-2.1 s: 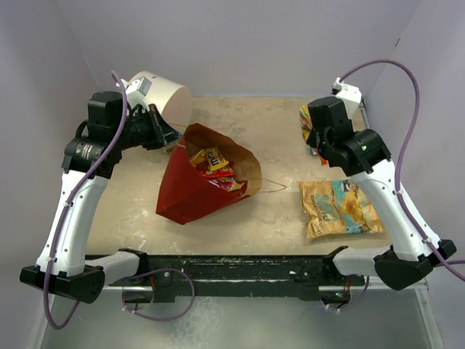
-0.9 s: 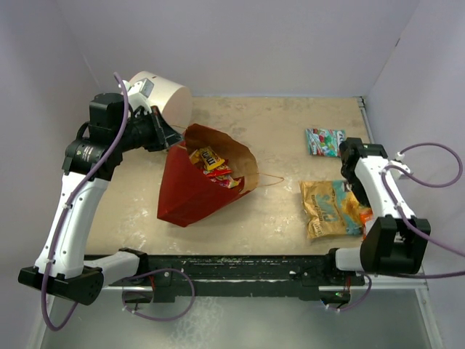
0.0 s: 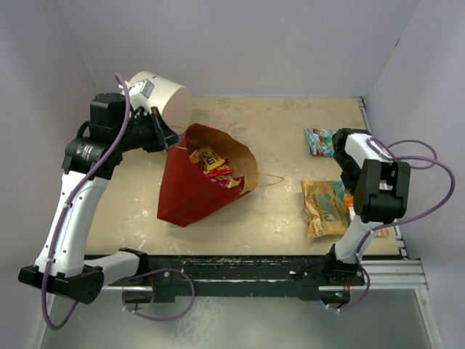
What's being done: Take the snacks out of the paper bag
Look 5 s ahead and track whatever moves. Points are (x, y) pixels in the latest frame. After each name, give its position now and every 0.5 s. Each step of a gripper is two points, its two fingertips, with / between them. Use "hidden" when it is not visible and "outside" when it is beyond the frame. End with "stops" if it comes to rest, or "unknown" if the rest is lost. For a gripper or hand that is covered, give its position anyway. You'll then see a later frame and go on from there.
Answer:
red paper bag: (205, 176) (204, 177) (201, 182) (200, 184) (198, 186) (196, 190) (195, 194) stops
small red snack packet: (217, 170) (216, 171) (213, 174) (208, 177) (204, 181) (203, 186) (201, 192) stops
orange and pink Fox's candy packet: (222, 182) (222, 182) (219, 185) (213, 191) (207, 196) (203, 200) (199, 204) stops
red Doritos bag: (226, 190) (225, 190) (222, 193) (219, 198) (215, 203) (211, 210) (207, 217) stops
shiny orange chip bag: (196, 164) (194, 165) (190, 169) (189, 171) (188, 175) (189, 181) (191, 186) stops
yellow M&M's packet: (211, 158) (209, 159) (205, 162) (204, 165) (205, 168) (209, 174) (213, 180) (216, 182) stops
robot's left gripper: (182, 138)/(182, 138) (181, 139)/(181, 139) (175, 151)/(175, 151) (176, 151)/(176, 151) (181, 142)/(181, 142) (183, 139)/(183, 139) (179, 140)/(179, 140) stops
robot's right gripper: (357, 195)/(357, 195) (358, 170)/(367, 187) (278, 151)/(294, 158) (251, 173)/(261, 176) (244, 189)/(244, 189) (212, 211)/(214, 210) (233, 199)/(244, 191) (206, 211)/(211, 195) (199, 205)/(203, 194) (200, 200)/(206, 189) (194, 192)/(199, 185)

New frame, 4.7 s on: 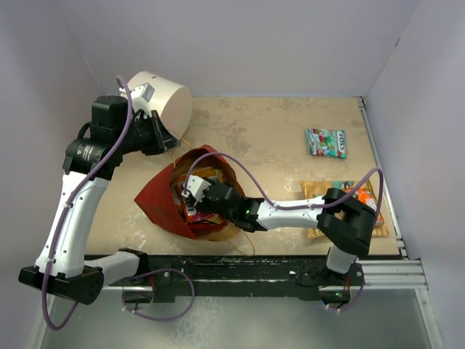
orange candy packet: (364, 206) (363, 206) (361, 205) (360, 204) (360, 204) (358, 209) (357, 211) (357, 211) (357, 211) (355, 214) (354, 216)
small red snack packet: (201, 195) (202, 194) (208, 198) (264, 188) (304, 191) (315, 201) (326, 211) (326, 209) (324, 207) (326, 209) (326, 210)
robot's right gripper: (199, 197)/(205, 187) (197, 189)/(198, 187) (203, 195)/(204, 193) (262, 183)/(263, 182) (311, 169)/(313, 169) (316, 182)/(317, 182) (336, 200)/(337, 200) (333, 200)/(333, 201) (323, 196)/(328, 201) (323, 196)/(332, 207) (313, 165)/(334, 178)

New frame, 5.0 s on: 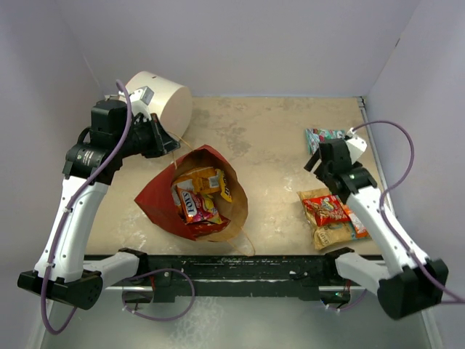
orange candy packet: (354, 216) (354, 216) (359, 212) (364, 212) (365, 213) (365, 212) (363, 212) (363, 212) (361, 212) (358, 214) (355, 216)
orange and pink Fox's candy packet: (198, 206) (198, 206) (198, 206) (196, 206) (197, 203) (198, 198) (204, 196) (210, 195) (231, 179) (270, 161) (324, 144)
red Doritos bag: (205, 220) (205, 220) (205, 220) (204, 220) (203, 218) (201, 212) stops
yellow M&M's packet: (224, 185) (224, 185) (224, 185) (222, 184) (219, 181) (217, 175) stops
robot's left gripper: (180, 144)/(180, 144) (179, 144)/(179, 144) (177, 147)/(177, 147) (174, 152)/(174, 152) (174, 150)/(174, 150) (174, 149)/(174, 149) (174, 146)/(174, 146) (177, 144)/(177, 144) stops
robot's right gripper: (313, 165)/(334, 178) (251, 179)/(266, 162) (206, 219)/(209, 196) (191, 223)/(191, 196) (185, 210)/(186, 197) (190, 193)/(190, 193) (198, 193)/(198, 193) (205, 191)/(205, 191) (227, 170)/(227, 170) (267, 151)/(267, 151) (326, 126)/(326, 126)

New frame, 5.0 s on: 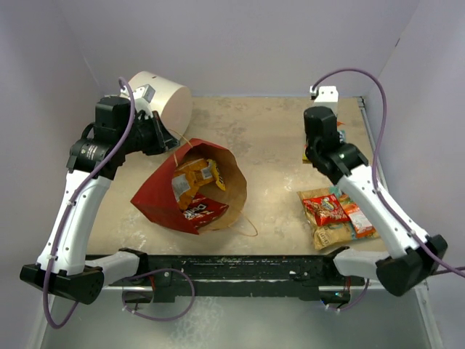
orange candy packet: (355, 216) (359, 214) (366, 216) (366, 216) (366, 216) (366, 216) (356, 216) (359, 212) (361, 212) (364, 212) (365, 212)
orange and pink Fox's candy packet: (323, 144) (341, 139) (338, 133) (329, 131) (326, 135) stops
robot's left gripper: (180, 142)/(180, 142) (179, 143)/(179, 143) (178, 145)/(178, 145) (178, 147)/(178, 147) (177, 148)/(177, 148) (176, 148)/(176, 148) (174, 151)/(174, 151) (175, 156)/(175, 156) (178, 159)/(178, 159) stops
robot's right gripper: (322, 127)/(322, 127) (344, 122)/(344, 122) (336, 122)/(336, 122) (320, 123)/(320, 123) (312, 132)/(312, 132) (310, 134)/(322, 132) (260, 148)/(275, 140) (217, 220)/(217, 201) (219, 223)/(213, 209) (208, 215)/(204, 204) (198, 204)/(198, 202)

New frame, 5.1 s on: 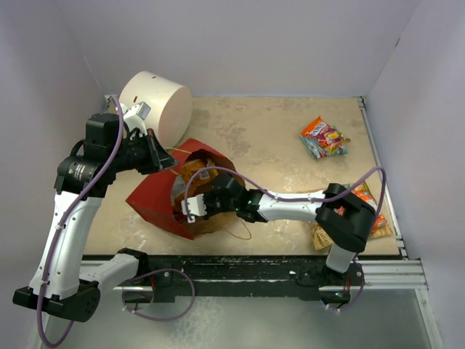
orange candy packet: (365, 212) (362, 212) (361, 213) (355, 216) (357, 216) (362, 214) (355, 215) (359, 214) (364, 212) stops
red Doritos bag: (194, 209) (200, 206) (215, 205) (248, 154) (268, 128) (268, 120) (266, 144) (269, 160) (271, 165) stops
shiny orange chip bag: (191, 183) (191, 185) (192, 188) (192, 188) (192, 188) (192, 188) (192, 188) (193, 188) (193, 190) (191, 193) (190, 195)
yellow M&M's packet: (213, 175) (214, 179) (211, 186) (210, 189) (210, 189) (210, 189) (210, 189) (210, 189) hidden hidden hidden
robot's left gripper: (178, 162)/(178, 162) (173, 159)/(173, 159) (170, 153)/(170, 153) (167, 152)/(167, 152) (167, 153)/(167, 153) (169, 153)/(169, 153) (170, 154)/(170, 154) (171, 155)/(171, 155) (170, 164)/(170, 164) (170, 170)/(170, 170) (172, 169)/(172, 169)
robot's right gripper: (197, 201)/(197, 201) (201, 199)/(201, 199) (218, 179)/(218, 179) (272, 127)/(272, 127) (285, 115)/(285, 115) (275, 110)/(275, 110) (280, 157)/(280, 157) (279, 174)/(285, 166) (240, 204)/(244, 186) (210, 207)/(210, 188) (201, 191)/(197, 174)

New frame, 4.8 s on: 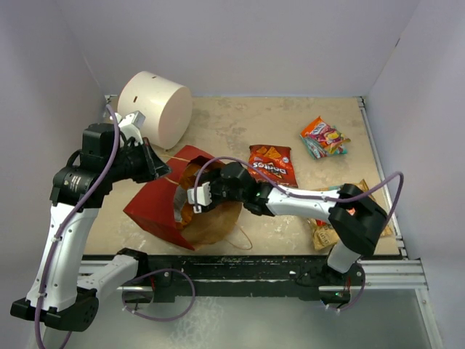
shiny orange chip bag: (190, 195) (190, 195) (190, 193) (190, 193) (192, 196) (212, 194) (251, 182) (269, 146) (287, 120) (279, 126) (266, 148)
robot's left gripper: (172, 169)/(172, 169) (173, 170)/(173, 170) (174, 170)/(174, 170) (172, 169)/(172, 169) (169, 164)/(169, 164) stops
robot's right gripper: (201, 194)/(199, 176) (205, 189)/(200, 172) (200, 179)/(198, 171) (196, 173)/(196, 173) (202, 178)/(202, 178) (221, 179)/(221, 179) (258, 161)/(258, 161) (290, 123)/(290, 123) (302, 94)/(302, 94) (282, 108)/(282, 108) (266, 163)/(266, 163)

